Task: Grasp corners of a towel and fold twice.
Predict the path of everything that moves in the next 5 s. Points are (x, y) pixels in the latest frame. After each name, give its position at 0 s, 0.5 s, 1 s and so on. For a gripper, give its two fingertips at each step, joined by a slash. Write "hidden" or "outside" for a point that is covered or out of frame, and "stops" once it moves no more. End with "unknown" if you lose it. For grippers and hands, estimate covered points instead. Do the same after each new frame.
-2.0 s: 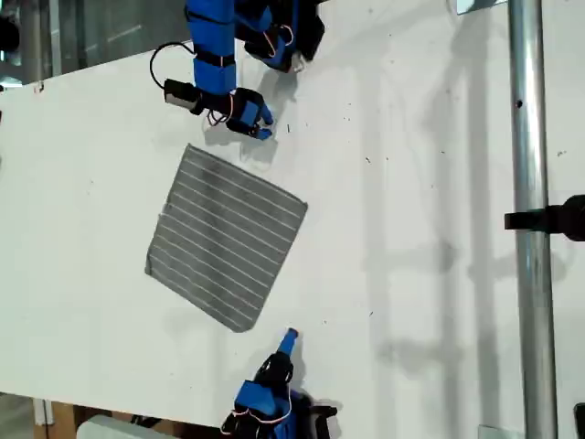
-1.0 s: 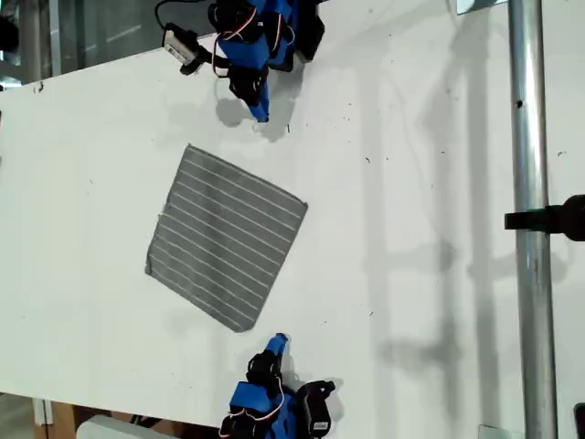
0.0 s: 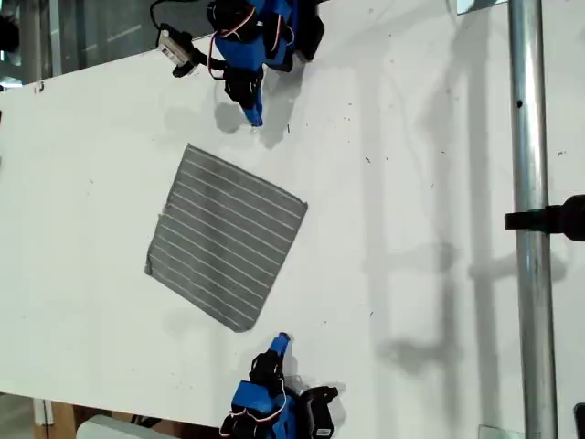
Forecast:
gray striped towel: (225, 238) (225, 238) (225, 238) (224, 237) (222, 235) (222, 235) (223, 235) (225, 235) (231, 236) (236, 238) (272, 241)
robot's left gripper: (284, 335)/(284, 335) (283, 336)/(283, 336) (283, 336)/(283, 336) (282, 337)/(282, 337) (281, 338)/(281, 338) (250, 344)/(250, 344) (208, 326)/(216, 303) (225, 324)/(232, 300) (246, 324)/(251, 305) (243, 321)/(243, 320) (279, 331)/(279, 330)
robot's right gripper: (255, 124)/(255, 124) (241, 183)/(241, 182) (271, 202)/(260, 175) (279, 196)/(267, 170) (280, 203)/(278, 198) (282, 203)/(281, 203) (285, 203)/(284, 203) (286, 200)/(286, 199) (287, 198)/(286, 197) (287, 200)/(287, 199) (337, 204)/(337, 204)

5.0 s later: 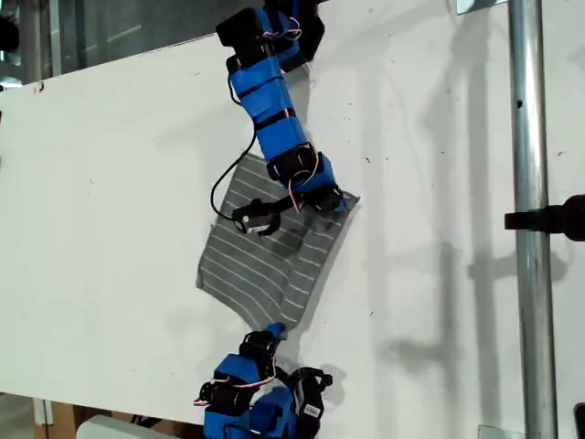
gray striped towel: (272, 241) (263, 244) (241, 234) (239, 232) (238, 230) (237, 227) (237, 226) (237, 226) (236, 227) (232, 237) (230, 234)
robot's left gripper: (279, 331)/(279, 330) (260, 320)/(260, 319) (198, 290)/(198, 289) (182, 277)/(182, 276) (207, 281)/(207, 280) (220, 290)/(223, 275) (208, 325)/(209, 307) (248, 326)/(247, 320) (252, 325)/(251, 320) (259, 328)/(258, 322) (262, 331)/(262, 325)
robot's right gripper: (337, 204)/(337, 204) (301, 193)/(301, 193) (231, 177)/(231, 177) (219, 163)/(219, 162) (251, 170)/(251, 169) (262, 165)/(259, 143) (253, 116)/(258, 86) (273, 121)/(287, 92) (269, 138)/(280, 106) (258, 179)/(268, 153) (253, 174)/(253, 173)

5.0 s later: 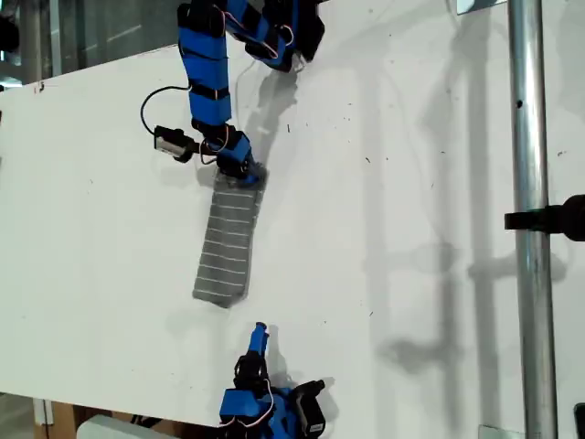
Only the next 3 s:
gray striped towel: (230, 234) (260, 185) (261, 193) (260, 205) (259, 216) stops
robot's left gripper: (262, 331)/(262, 325) (262, 331)/(262, 325) (264, 331)/(263, 325) (263, 330)/(263, 325) (266, 329)/(266, 323) (275, 334)/(272, 326) (278, 334)/(281, 329)
robot's right gripper: (253, 174)/(253, 173) (278, 125)/(278, 125) (261, 195)/(261, 194) (250, 227)/(250, 211) (198, 194)/(200, 189) (268, 120)/(268, 120) (261, 114)/(265, 107)

